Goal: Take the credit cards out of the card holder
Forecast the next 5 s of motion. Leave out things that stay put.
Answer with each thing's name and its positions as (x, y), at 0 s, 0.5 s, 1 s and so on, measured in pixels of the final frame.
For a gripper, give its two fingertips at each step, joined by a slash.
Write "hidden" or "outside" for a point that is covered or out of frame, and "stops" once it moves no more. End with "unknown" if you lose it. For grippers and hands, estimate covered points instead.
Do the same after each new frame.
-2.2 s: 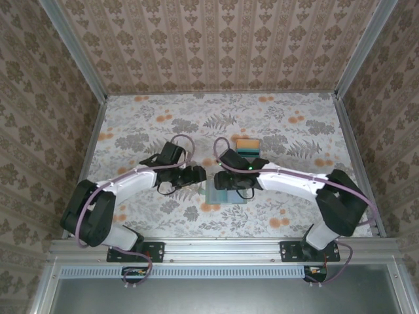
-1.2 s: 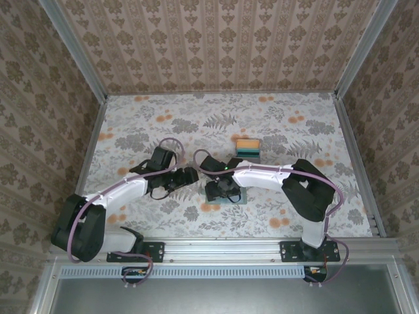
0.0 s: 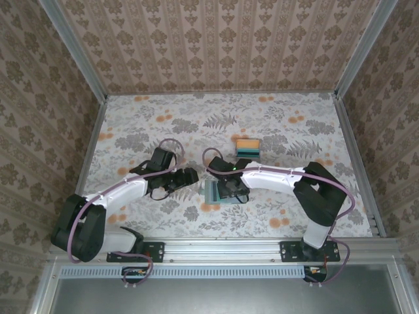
robot's left gripper: (183, 185)/(196, 179) (183, 185)/(196, 179) (201, 175)/(204, 175) (211, 187)/(211, 187) (210, 190)/(210, 190) (209, 192)/(209, 192) (208, 193)/(208, 193) (208, 193)/(208, 193) (208, 193)/(208, 193) (208, 190)/(210, 190) (211, 189)/(212, 189)
robot's right gripper: (226, 193)/(239, 190) (241, 188)/(256, 186) (235, 181)/(244, 181) (225, 185)/(227, 185) (224, 188)/(228, 189) (224, 191)/(228, 192) (222, 192)/(225, 192) (224, 192)/(225, 192) (228, 192)/(230, 192) stops

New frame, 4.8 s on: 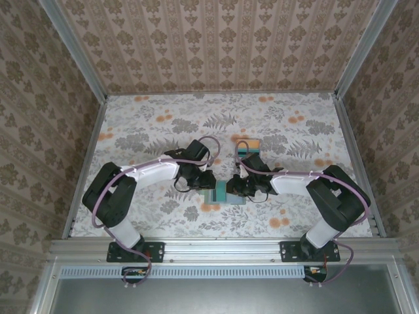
teal credit card: (220, 192) (220, 192) (219, 192) (221, 192) (222, 193) (221, 193) (220, 192) (230, 193) (241, 188) (247, 162) (249, 148)
robot's left gripper: (210, 188)/(213, 188) (210, 192)/(211, 192) (210, 192)/(210, 192) (210, 192)/(210, 192) (210, 192)/(210, 192) (210, 192)/(210, 192) (210, 192)/(210, 192) (210, 192)/(210, 192) (210, 192)/(210, 192) (202, 179)/(211, 178) (187, 166)/(206, 164)
robot's right gripper: (226, 191)/(229, 191) (225, 191)/(227, 192) (222, 192)/(225, 192) (224, 192)/(224, 192) (228, 193)/(229, 193) (225, 191)/(228, 192) (225, 191)/(225, 191) (235, 192)/(236, 192) (245, 189)/(246, 189) (249, 163)/(250, 163) (249, 147)/(249, 147)

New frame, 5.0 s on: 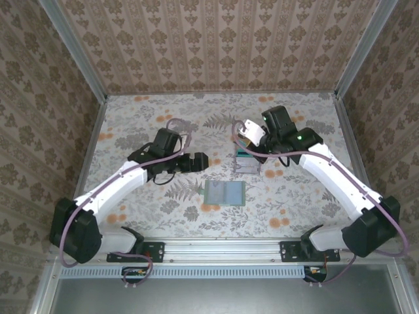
robot's left gripper: (186, 166)/(206, 164) (174, 165)/(194, 161) (172, 166)/(192, 161) (171, 167)/(191, 162) (169, 166)/(188, 160) (170, 167)/(189, 161) (197, 175)/(207, 173) (208, 186)/(213, 185) (206, 191)/(212, 191) (207, 194)/(212, 194) (208, 195)/(213, 195)
robot's right gripper: (248, 147)/(249, 146) (249, 147)/(249, 146) (248, 150)/(248, 150) (248, 154)/(248, 154) (247, 154)/(249, 144) (246, 138)/(253, 129) (248, 158)/(252, 157) (239, 191)/(239, 191) (240, 194)/(241, 194) stops

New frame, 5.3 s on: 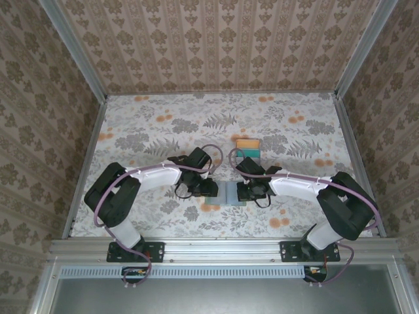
robot's left gripper: (209, 196)/(215, 196) (210, 196)/(220, 197) (211, 196)/(222, 196) (210, 194)/(226, 195) (208, 193)/(224, 194) (210, 192)/(225, 193) (210, 194)/(225, 194) (212, 194)/(228, 195) stops

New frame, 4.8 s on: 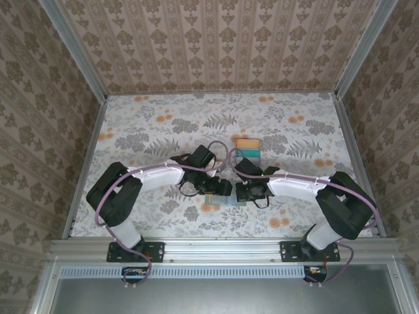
robot's left gripper: (217, 194)/(230, 195) (223, 188)/(236, 189) (231, 188)/(243, 189) (213, 187)/(217, 187) (213, 191)/(213, 191) (211, 192)/(212, 192) stops
robot's right gripper: (242, 196)/(243, 196) (248, 196)/(249, 196) (256, 188)/(258, 188) (236, 185)/(238, 186) (226, 190)/(228, 191) (225, 192)/(227, 192) (225, 193)/(227, 194) (223, 193)/(226, 194) (223, 194)/(225, 194) (227, 192)/(228, 192) (229, 190)/(232, 191)

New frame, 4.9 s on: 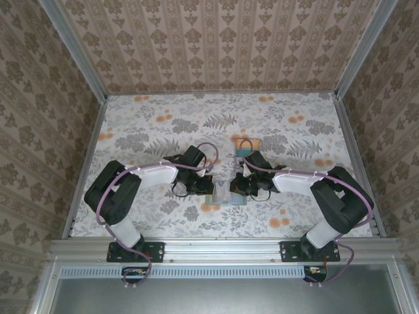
white patterned credit card: (223, 192) (222, 192) (222, 192) (233, 188) (242, 180) (243, 161) (245, 164) (246, 165) stops
robot's left gripper: (212, 194)/(212, 194) (212, 194)/(212, 194) (212, 194)/(212, 194) (212, 194)/(212, 194) (210, 192)/(211, 192) (201, 170)/(217, 169) (187, 167)/(204, 164) (184, 170)/(201, 166) (182, 172)/(199, 168) (183, 172)/(199, 167) (192, 174)/(204, 171)
robot's right gripper: (230, 190)/(231, 191) (226, 191)/(229, 192) (228, 192)/(228, 192) (240, 190)/(241, 190) (245, 178)/(245, 178) (246, 158)/(246, 158) (250, 156)/(250, 156) (248, 160)/(249, 159) (247, 162)/(247, 161) (245, 157)/(247, 152) (244, 155)/(247, 152)

